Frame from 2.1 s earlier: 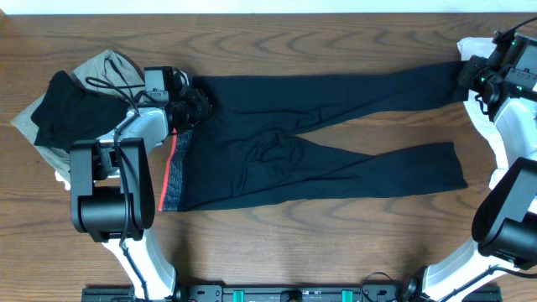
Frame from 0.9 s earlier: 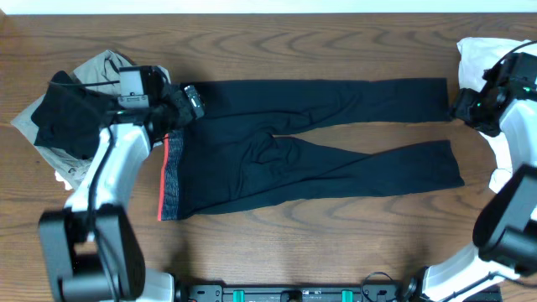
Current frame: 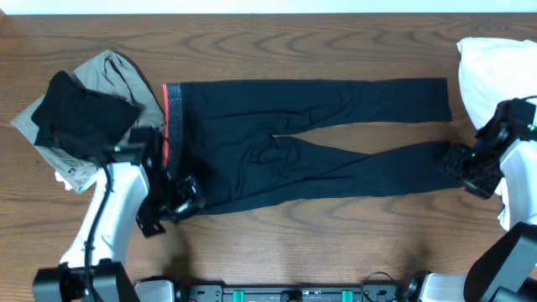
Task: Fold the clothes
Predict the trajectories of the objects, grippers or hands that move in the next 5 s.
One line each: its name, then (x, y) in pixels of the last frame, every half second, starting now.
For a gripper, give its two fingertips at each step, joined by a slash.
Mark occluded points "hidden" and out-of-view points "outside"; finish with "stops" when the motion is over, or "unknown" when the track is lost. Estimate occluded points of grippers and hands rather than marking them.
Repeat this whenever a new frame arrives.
dark leggings with red waistband: (285, 143) (285, 143) (285, 143) (285, 143) (284, 144) (284, 146) (283, 146) (283, 146) (281, 151) (288, 160) (289, 148)
robot's left gripper: (166, 228)/(202, 207) (180, 234)/(197, 205) (175, 235)/(186, 204) (166, 223)/(171, 205) (169, 212)/(169, 211) (161, 213)/(162, 212) (161, 214)/(161, 213) (161, 214)/(161, 213) (157, 218)/(158, 217) (141, 210)/(142, 209) (128, 173)/(129, 172)
robot's right gripper: (441, 172)/(465, 188) (433, 171)/(457, 187) (432, 171)/(456, 187) (432, 172)/(456, 188) (432, 172)/(456, 188) (438, 163)/(463, 180) (447, 178)/(468, 197) (455, 182)/(455, 182) (469, 168)/(469, 168) (506, 177)/(506, 177) (501, 156)/(501, 156)

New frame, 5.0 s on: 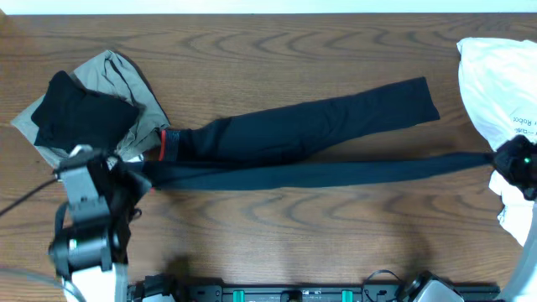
dark leggings with red waistband: (289, 148) (296, 142) (293, 139) (292, 136) (292, 135) (292, 135) (290, 135) (289, 135) (289, 135) (289, 135) (297, 137)
robot's left gripper: (128, 173)/(129, 172) (141, 139)/(141, 139) (145, 125)/(145, 124) (158, 121)/(158, 120) (153, 117)/(154, 116) (149, 124)/(163, 112) (152, 122)/(167, 111) (183, 136)/(191, 131) (191, 154)/(199, 150) (191, 154)/(199, 150) (196, 154)/(202, 150)
robot's right gripper: (501, 156)/(501, 156) (479, 131)/(479, 131) (461, 115)/(461, 115) (465, 88)/(465, 88) (454, 94)/(454, 94) (439, 79)/(449, 86) (423, 99)/(434, 104) (424, 106)/(432, 109) (440, 98)/(456, 106) (422, 101)/(436, 107) (428, 112)/(428, 112)

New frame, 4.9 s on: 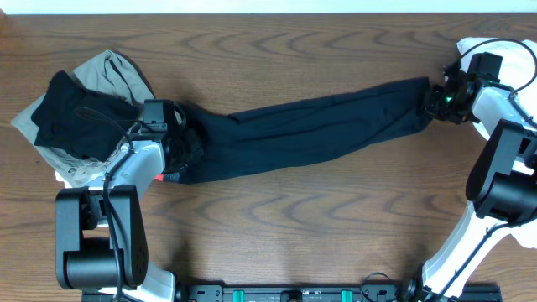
dark leggings with red waistband: (287, 136) (338, 142) (327, 143) (316, 144) stops
robot's left gripper: (194, 154)/(200, 150) (192, 133)/(199, 130) (192, 142)/(198, 139) (192, 146)/(199, 142) stops
robot's right gripper: (424, 109)/(424, 109) (496, 136)/(496, 136) (474, 121)/(474, 121) (381, 119)/(381, 119) (364, 134)/(364, 134) (355, 135)/(364, 135) (336, 133)/(351, 131) (329, 137)/(344, 136) (323, 142)/(342, 138) (323, 150)/(345, 146) (336, 147)/(336, 147)

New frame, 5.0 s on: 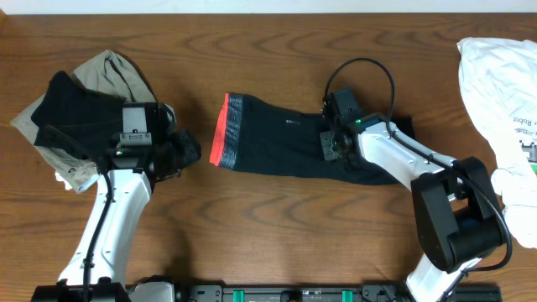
robot's left gripper: (192, 149)/(199, 145) (192, 149)/(199, 145) (188, 151)/(203, 143) (194, 142)/(218, 130) (214, 151)/(233, 138) (211, 172)/(231, 146) (221, 182)/(237, 150) (226, 171)/(242, 139) (215, 157)/(228, 134) (213, 150)/(225, 132) (213, 147)/(214, 146)
robot's right gripper: (336, 147)/(336, 147) (337, 125)/(337, 125) (331, 134)/(344, 131) (362, 124)/(378, 123) (366, 128)/(382, 127) stops

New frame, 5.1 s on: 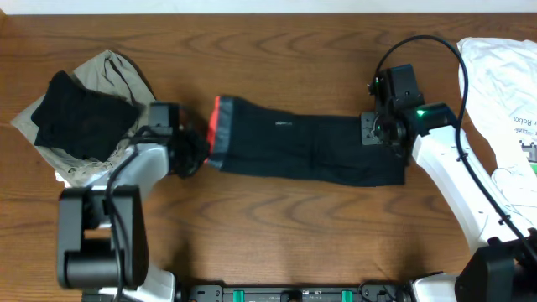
dark leggings with red waistband: (305, 145) (262, 160) (277, 161) (289, 161) (302, 162) (307, 162) (311, 163) (312, 163) (310, 164) (308, 164) (316, 165)
robot's left gripper: (206, 153)/(207, 152) (155, 148)/(156, 147) (182, 130)/(183, 130) (253, 127)/(255, 128) (296, 138)/(298, 138) (313, 131)/(315, 132) (327, 137)/(328, 137) (350, 141)/(362, 144) (235, 134)/(248, 131) (229, 137)/(242, 133) (229, 137)/(242, 133)
robot's right gripper: (366, 128)/(384, 128) (400, 121)/(420, 123) (409, 128)/(429, 131) (408, 134)/(429, 138) (417, 138)/(438, 146) (417, 140)/(437, 148) (415, 140)/(436, 148) (411, 141)/(432, 148) (352, 154)/(377, 156) (337, 172)/(342, 172) (353, 151)/(353, 151)

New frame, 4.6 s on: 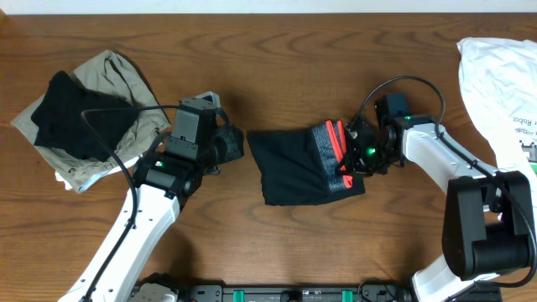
dark leggings with red waistband: (307, 164) (318, 165) (327, 166) (327, 166) (327, 167) (328, 172) (328, 183) (323, 188) stops
robot's left gripper: (229, 137)/(242, 133) (229, 137)/(242, 133) (228, 137)/(244, 133) (243, 124)/(263, 126) (272, 120)/(289, 125) (268, 159)/(278, 161) (270, 209)/(279, 208) (264, 208)/(275, 208) (257, 136)/(291, 143) (273, 159)/(303, 163) (284, 203)/(296, 203)
robot's right gripper: (339, 172)/(339, 172) (360, 154)/(360, 154) (372, 177)/(381, 178) (378, 174)/(390, 174) (376, 175)/(388, 175) (372, 161)/(385, 162) (361, 136)/(375, 137) (365, 113)/(386, 112) (372, 143)/(393, 143) (358, 170)/(376, 170) (357, 137)/(374, 136)

